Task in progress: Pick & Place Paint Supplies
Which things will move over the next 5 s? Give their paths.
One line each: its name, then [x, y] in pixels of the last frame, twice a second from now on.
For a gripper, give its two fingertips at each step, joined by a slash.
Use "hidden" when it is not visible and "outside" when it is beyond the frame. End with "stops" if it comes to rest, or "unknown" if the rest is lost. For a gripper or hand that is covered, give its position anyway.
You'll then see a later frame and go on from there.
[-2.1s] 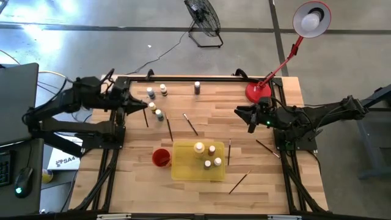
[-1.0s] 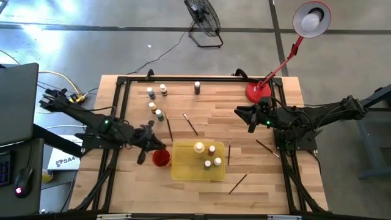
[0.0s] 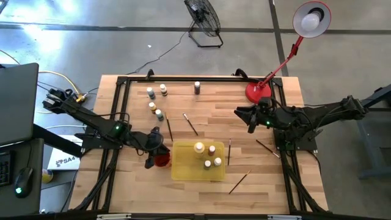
robot's left gripper: [170, 152]/[170, 154] [171, 151]/[170, 153] [175, 149]/[175, 151] [170, 135]/[170, 138] [166, 131]/[166, 133] [166, 126]/[166, 129] stops
robot's right gripper: [234, 111]/[236, 108] [234, 112]/[236, 109] [234, 120]/[236, 118] [231, 128]/[233, 128] [231, 130]/[231, 130] [239, 135]/[239, 135] [235, 135]/[236, 135] [231, 136]/[235, 136] [230, 137]/[233, 138] stops

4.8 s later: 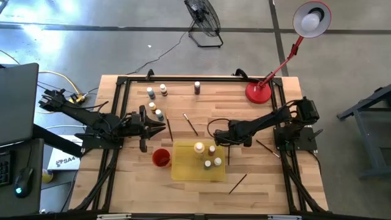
dark thin paintbrush: [229, 152] [229, 152] [229, 149] [231, 143] [221, 131] [210, 123] [205, 125] stops
robot's left gripper: [166, 125]/[166, 127] [166, 125]/[166, 127] [166, 125]/[166, 127] [166, 125]/[166, 127] [159, 114]/[160, 116] [160, 114]/[161, 119] [172, 117]/[173, 122] [191, 115]/[190, 119] [205, 118]/[203, 124] [206, 118]/[205, 123] [208, 119]/[208, 124]
robot's right gripper: [228, 140]/[231, 141] [230, 139]/[230, 139] [230, 138]/[230, 138] [231, 130]/[231, 130] [222, 114]/[222, 114] [208, 106]/[208, 106] [204, 110]/[204, 110] [203, 113]/[203, 113] stops

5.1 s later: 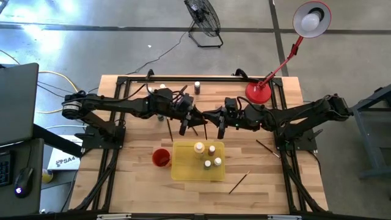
dark thin paintbrush: [205, 125] [203, 125] [201, 123] [175, 118] [159, 132] [161, 145] [163, 155] [164, 159] [165, 160] stops
robot's left gripper: [209, 119]/[208, 123] [209, 120]/[209, 121] [205, 121]/[205, 121] [178, 113]/[178, 114] [164, 130]/[164, 131] [162, 148]/[162, 148] [167, 152]/[166, 153] [168, 154]/[168, 155] [167, 152]/[167, 157] [167, 150]/[166, 154] [165, 139]/[164, 144]
robot's right gripper: [203, 113]/[203, 113] [203, 113]/[203, 113] [206, 112]/[206, 112] [214, 120]/[214, 120] [215, 119]/[215, 119] [215, 118]/[215, 118] [216, 117]/[216, 117] [216, 117]/[216, 117] [216, 117]/[216, 117] [219, 122]/[219, 122] [222, 125]/[222, 125]

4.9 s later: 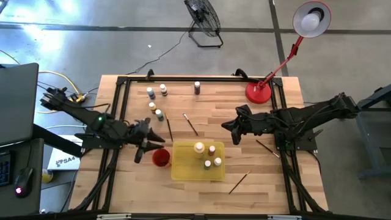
silver-tipped paintbrush: [268, 149] [268, 149] [268, 149] [268, 149] [268, 149] [268, 149] [268, 149] [268, 149] [264, 154] [262, 158] [259, 161]
robot's left gripper: [165, 142]/[164, 147] [165, 128]/[165, 134] [165, 123]/[165, 129] stops
robot's right gripper: [222, 125]/[222, 125] [226, 126]/[226, 126] [244, 133]/[244, 133] [257, 145]/[257, 145] [265, 146]/[266, 145] [263, 147]/[266, 145] [263, 147]/[266, 145] [260, 150]/[263, 148] [254, 157]/[256, 154] [257, 163]/[259, 161] [260, 160]/[262, 158]

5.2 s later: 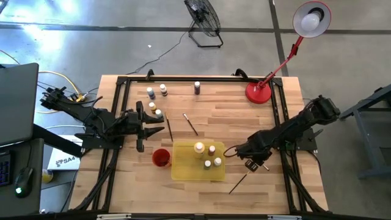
silver-tipped paintbrush: [258, 161] [258, 161] [258, 161] [257, 160] [256, 159] [253, 158] [257, 152] [262, 143] [268, 138] stops
robot's left gripper: [165, 121]/[165, 127] [165, 121]/[165, 127] [165, 121]/[165, 127] [165, 122]/[165, 128] [165, 122]/[165, 128] [163, 119]/[164, 125] [161, 117]/[161, 123] [161, 111]/[162, 116] [169, 109]/[169, 113] stops
robot's right gripper: [262, 163]/[264, 161] [261, 169]/[263, 166] [262, 166]/[264, 163] [266, 170]/[268, 168] [266, 170]/[267, 169] [264, 167]/[264, 167] [261, 164]/[261, 164] [261, 157]/[262, 157] [259, 152]/[259, 151] [249, 160]/[249, 160] [250, 164]/[250, 164]

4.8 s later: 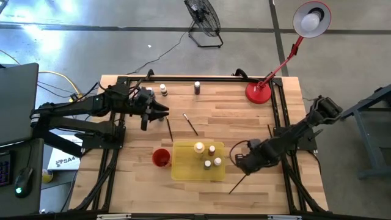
robot's right gripper: [251, 163]/[251, 163] [252, 166]/[252, 166] [251, 165]/[251, 165] [251, 170]/[251, 170] [252, 170]/[253, 170] [253, 170]/[254, 170] [250, 171]/[250, 171] [248, 178]/[248, 178] [238, 169]/[238, 169] [241, 172]/[241, 171] [255, 169]/[255, 168]

